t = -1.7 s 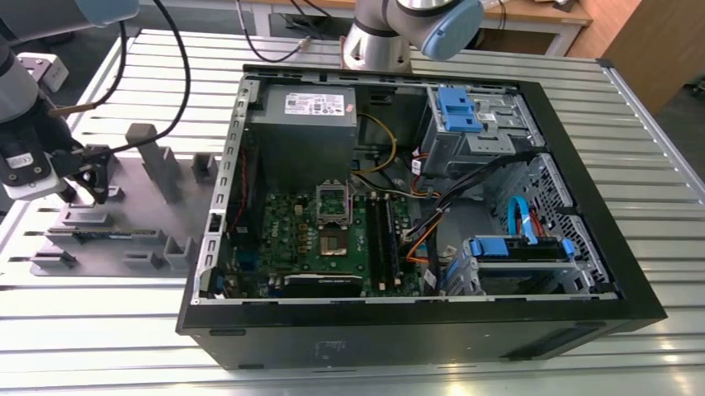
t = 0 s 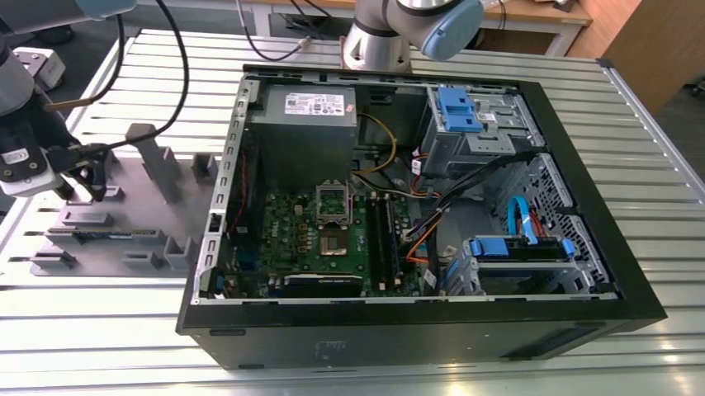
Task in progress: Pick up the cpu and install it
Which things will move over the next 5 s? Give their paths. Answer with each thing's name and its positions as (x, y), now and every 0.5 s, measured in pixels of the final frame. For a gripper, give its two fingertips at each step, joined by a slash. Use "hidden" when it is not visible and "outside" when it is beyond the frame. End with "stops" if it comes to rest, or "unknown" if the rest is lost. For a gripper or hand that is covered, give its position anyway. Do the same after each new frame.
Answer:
silver square CPU: (81, 194) (81, 193) (80, 192) (80, 192) (79, 191) (78, 190) (76, 188) (75, 187) (73, 185) (71, 183) (69, 180)
gripper: (109, 211)/(82, 211) (109, 210)/(81, 210) (108, 210)/(81, 210) (107, 209)/(80, 208) (107, 208)/(79, 208) (106, 207)/(78, 207) (105, 206)/(77, 206) (104, 204)/(76, 204) (102, 202)/(74, 202) (100, 200)/(72, 200) (99, 198)/(70, 198)

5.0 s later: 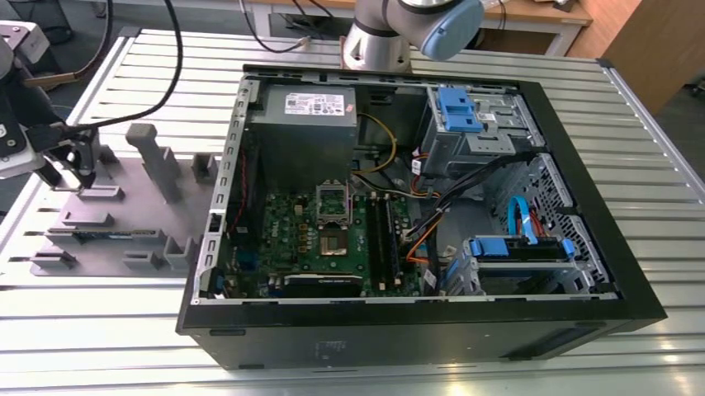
silver square CPU: (69, 180) (65, 176) (60, 171) (56, 166) (52, 162) (47, 156) (42, 150) (38, 145) (35, 142) stops
gripper: (99, 198)/(70, 198) (96, 194)/(66, 194) (91, 189)/(61, 189) (87, 184)/(56, 184) (83, 179)/(52, 179) (79, 175)/(48, 174) (75, 169)/(42, 168) (71, 164)/(38, 164) (69, 162)/(36, 161) stops

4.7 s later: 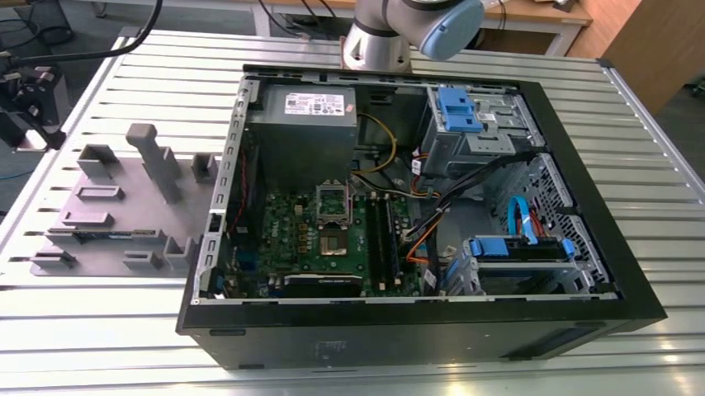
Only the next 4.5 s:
silver square CPU: (35, 141) (33, 139) (33, 138) (32, 137) (31, 136) (27, 132) (22, 127) (18, 123) stops
gripper: (68, 161)/(35, 161) (67, 160)/(34, 159) (67, 159)/(33, 158) (66, 159)/(33, 158) (66, 158)/(32, 157) (62, 154)/(28, 153) (58, 149)/(24, 148) (55, 145)/(20, 144) stops

